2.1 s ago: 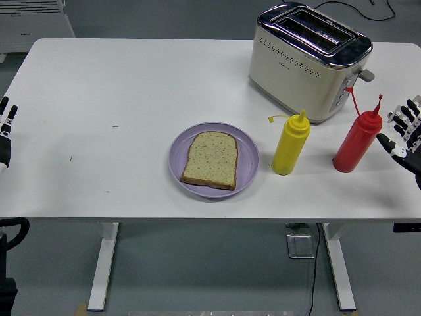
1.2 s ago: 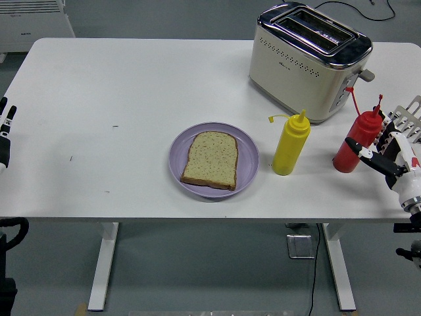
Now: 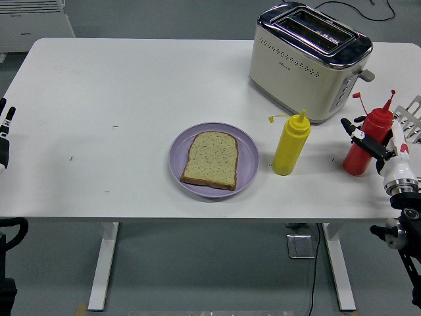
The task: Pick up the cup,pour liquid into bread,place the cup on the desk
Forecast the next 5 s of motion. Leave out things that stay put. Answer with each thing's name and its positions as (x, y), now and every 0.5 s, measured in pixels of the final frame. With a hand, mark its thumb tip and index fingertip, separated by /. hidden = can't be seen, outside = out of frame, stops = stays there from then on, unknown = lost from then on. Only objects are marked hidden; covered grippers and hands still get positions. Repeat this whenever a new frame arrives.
red squeeze bottle: (369, 139) (378, 136) (391, 108) (370, 47) (298, 26) (293, 39) (291, 32) (296, 21) hidden hidden (420, 86)
right robot hand: (343, 120)/(355, 120) (351, 113)/(364, 119) (359, 86)/(375, 92) (334, 54)/(349, 35) (272, 55)/(261, 16) (272, 65)/(256, 32) (269, 58)/(255, 24) (272, 46)/(260, 11) outside outside outside

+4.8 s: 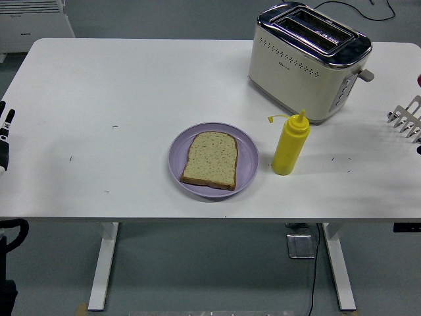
red squeeze bottle: (420, 79) (418, 97) (408, 110) (384, 122) (368, 132) (362, 135) (359, 137) (356, 135) (357, 135) (358, 138) (354, 139)
right robot hand: outside outside (405, 67)/(413, 71) (367, 95)/(376, 101) (351, 107)/(360, 113) (345, 110)/(353, 115) (341, 114)/(349, 117) (337, 116)/(345, 116) (339, 117)/(347, 116) (339, 120)/(347, 119) (336, 122)/(348, 110)

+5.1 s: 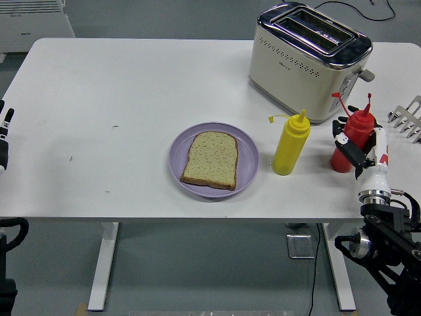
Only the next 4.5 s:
right robot hand: (335, 122)/(349, 107) (338, 125)/(368, 103) (349, 134)/(383, 107) (378, 130)/(405, 107) (411, 115)/(420, 104) outside outside (416, 115)/(420, 105) (416, 117)/(420, 107) outside

